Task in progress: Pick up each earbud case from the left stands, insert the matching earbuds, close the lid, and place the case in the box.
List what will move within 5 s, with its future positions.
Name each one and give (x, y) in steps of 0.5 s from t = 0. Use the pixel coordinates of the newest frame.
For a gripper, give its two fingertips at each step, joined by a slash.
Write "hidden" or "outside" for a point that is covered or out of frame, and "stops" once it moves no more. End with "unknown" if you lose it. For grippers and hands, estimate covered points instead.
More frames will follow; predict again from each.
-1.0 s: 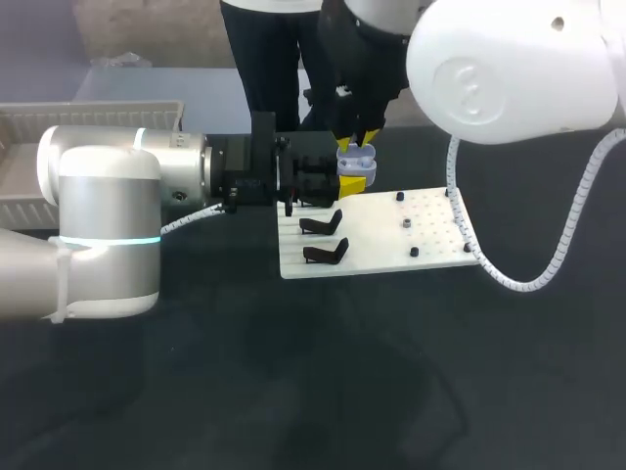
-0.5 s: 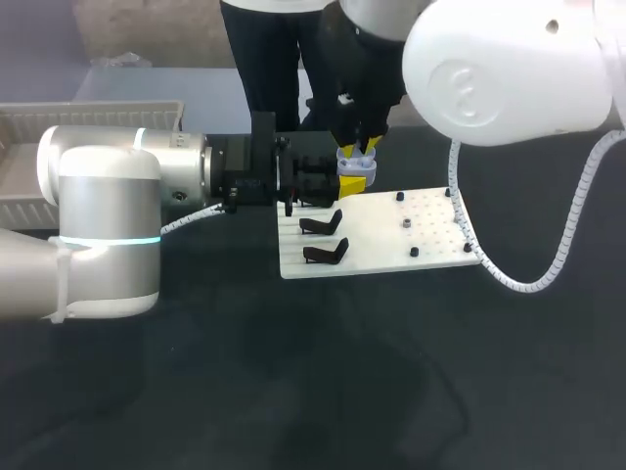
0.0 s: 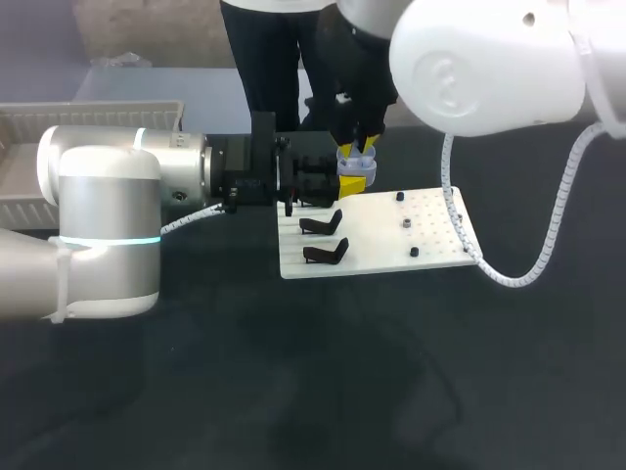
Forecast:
robot's right gripper: (349, 153)/(360, 149) (347, 155)/(358, 152) (349, 158)/(360, 154) (347, 159)/(357, 155) (347, 159)/(357, 155) (346, 161)/(357, 157) (346, 163)/(357, 159) (346, 165)/(356, 161) (344, 164)/(354, 161) (343, 164)/(355, 160) (339, 167)/(358, 160)

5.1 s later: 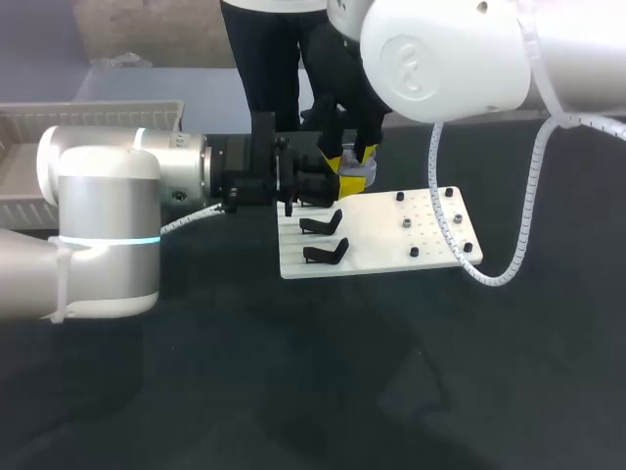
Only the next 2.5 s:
lavender earbud case: (357, 166) (357, 166) (357, 166) (357, 166) (342, 157) (328, 147)
robot's left gripper: (362, 170)/(363, 182) (362, 170)/(364, 181) (362, 170)/(364, 181) (362, 170)/(364, 181) (362, 171)/(364, 182) (313, 133)/(316, 144)
robot's right gripper: (337, 167)/(359, 160) (335, 152)/(358, 144) (351, 126)/(375, 122) (355, 144)/(378, 140) (361, 152)/(386, 150) (395, 145)/(448, 152)

